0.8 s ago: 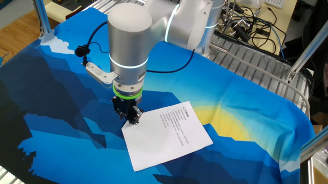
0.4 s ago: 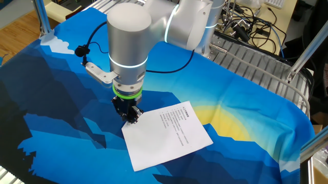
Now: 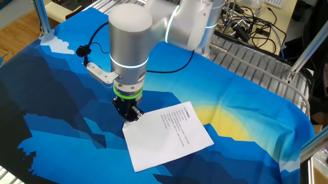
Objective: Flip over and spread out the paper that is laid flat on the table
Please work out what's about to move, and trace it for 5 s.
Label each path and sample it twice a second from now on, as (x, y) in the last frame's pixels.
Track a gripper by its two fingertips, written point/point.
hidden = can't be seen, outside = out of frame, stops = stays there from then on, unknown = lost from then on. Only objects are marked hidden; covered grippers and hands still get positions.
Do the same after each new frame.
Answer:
white printed paper sheet: (165, 135) (165, 135) (160, 133) (148, 125) (135, 116) (125, 106) (111, 92) (98, 77) (103, 77) (111, 86) (112, 96)
gripper: (128, 122)/(126, 120) (127, 121)/(127, 121) (126, 114)/(126, 114) (118, 106)/(118, 106) (113, 93)/(113, 93) (101, 78)/(101, 78) (90, 64)/(90, 64) (84, 55)/(84, 55) (101, 63)/(101, 63) (120, 77)/(120, 77) (124, 100)/(124, 100)

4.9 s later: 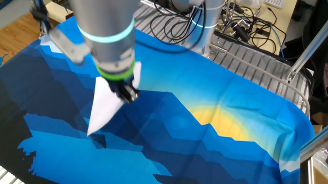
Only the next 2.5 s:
white printed paper sheet: (112, 94) (115, 103) (117, 111) stops
gripper: (123, 96)/(123, 96) (128, 112)/(128, 112) (131, 117)/(130, 116) (138, 115)/(132, 109) (140, 95)/(140, 95) (140, 83)/(140, 83)

